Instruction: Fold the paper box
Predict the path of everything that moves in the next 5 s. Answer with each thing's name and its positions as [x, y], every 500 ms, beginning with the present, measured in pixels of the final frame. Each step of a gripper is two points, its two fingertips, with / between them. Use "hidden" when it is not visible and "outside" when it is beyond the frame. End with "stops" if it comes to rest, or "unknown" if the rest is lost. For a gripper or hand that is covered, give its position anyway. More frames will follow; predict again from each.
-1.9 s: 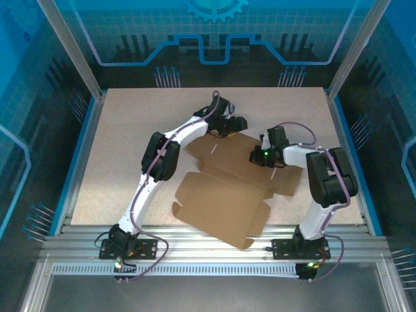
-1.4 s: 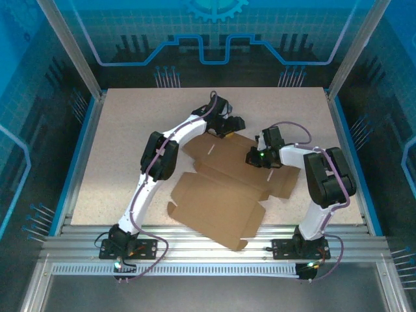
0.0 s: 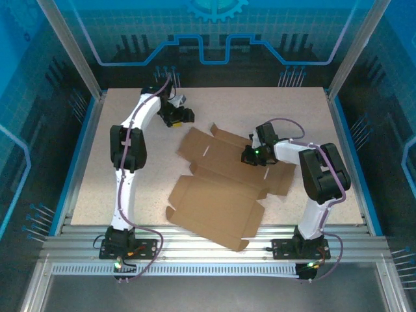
brown cardboard box: [227, 185] [225, 185] [225, 183] [230, 178] [235, 174] [240, 170] [239, 171] [237, 173] stops
robot's left gripper: [181, 126]/[192, 123] [186, 136]/[194, 134] [193, 136]/[194, 135] [201, 123]/[202, 123] [205, 127]/[206, 127] [197, 133]/[199, 134] [192, 147]/[195, 148] [192, 125]/[201, 126] [189, 128]/[200, 129] [189, 128]/[200, 128] [195, 130]/[198, 130]
robot's right gripper: [242, 161]/[242, 161] [240, 160]/[240, 161] [239, 160]/[239, 160] [225, 161]/[225, 161] [220, 202]/[220, 202] [214, 200]/[214, 199] [213, 199]/[213, 199] [210, 199]/[211, 199] [208, 199]/[209, 199] stops

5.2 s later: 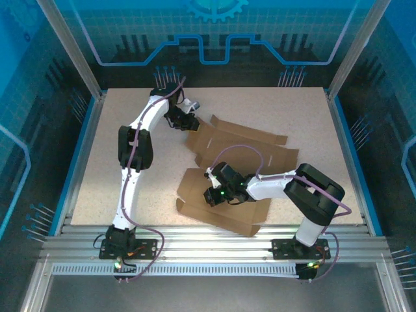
brown cardboard box: [235, 174] [235, 174] [231, 171] [232, 171] [233, 175] [234, 179] [235, 182] [235, 183] [238, 182] [241, 185] [242, 187]
robot's left gripper: [196, 132]/[198, 131] [196, 133]/[196, 133] [190, 138]/[190, 138] [191, 141]/[191, 141] [188, 151]/[189, 151] [189, 156]/[190, 156] [192, 161]/[193, 161] [198, 162]/[199, 162] [202, 162]/[203, 162] [207, 162]/[208, 163] [209, 163]/[210, 163]
robot's right gripper: [206, 199]/[207, 198] [206, 199]/[206, 199] [205, 200]/[206, 199] [205, 200]/[206, 199] [205, 200]/[206, 200] [207, 200]/[207, 199] [208, 199]/[208, 199] [208, 199]/[208, 199] [210, 196]/[210, 196] [215, 150]/[220, 148] [209, 127]/[222, 125]

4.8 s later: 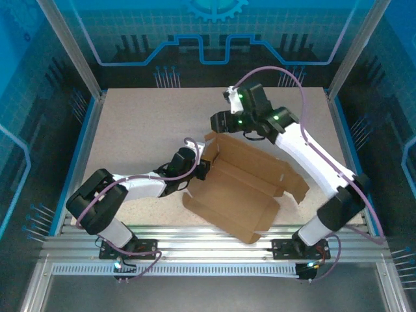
robot's right gripper: [212, 123]/[224, 121] [209, 131]/[222, 129] [212, 135]/[224, 133] [218, 136]/[227, 134] [217, 136]/[222, 135] [216, 140]/[217, 140] [217, 140]/[218, 140] [218, 142]/[219, 142] [219, 137]/[221, 137] [216, 137]/[221, 135] [214, 140]/[223, 136]

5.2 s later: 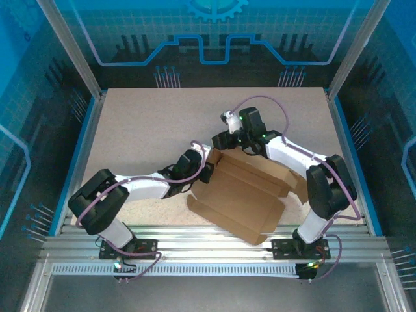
brown cardboard box: [246, 193] [244, 193] [244, 193] [244, 193] [242, 194] [239, 193] [238, 191] [237, 190] [229, 188] [221, 185] [219, 184]
robot's left gripper: [211, 165]/[213, 166] [204, 168]/[211, 171] [183, 165]/[193, 167] [200, 163]/[209, 167] [212, 155]/[220, 161] [216, 150]/[221, 154] [218, 148]/[220, 149] [214, 150]/[215, 151] [188, 158]/[190, 158] [177, 164]/[180, 165] [178, 166]/[182, 166]
robot's right gripper: [213, 141]/[221, 137] [213, 140]/[221, 136] [213, 140]/[220, 136] [212, 140]/[219, 137] [212, 141]/[217, 138] [215, 137]/[220, 136] [217, 135]/[221, 134] [218, 137]/[225, 137] [241, 141]/[251, 141] [250, 156]/[261, 156] [248, 152]/[259, 153]

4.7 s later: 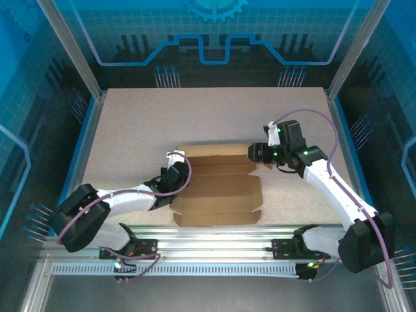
robot's right gripper: [250, 152]/[261, 153] [246, 151]/[254, 152] [248, 150]/[254, 152] [262, 145]/[271, 144] [269, 146]/[278, 146] [268, 156]/[273, 156] [266, 160]/[267, 160] [263, 159]/[264, 159] [262, 159]/[270, 158] [264, 176]/[269, 175] [262, 188]/[263, 188]

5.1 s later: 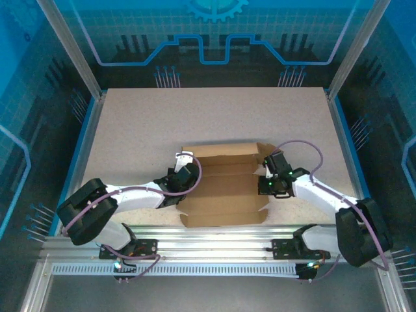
robot's right gripper: [262, 188]/[262, 188] [260, 187]/[260, 187] [254, 174]/[256, 173] [261, 138]/[274, 135] [267, 147]/[277, 145] [266, 145]/[277, 143] [263, 144]/[277, 140] [266, 148]/[273, 147] [267, 150]/[268, 150] [263, 152]/[263, 152] [259, 158]/[260, 158]

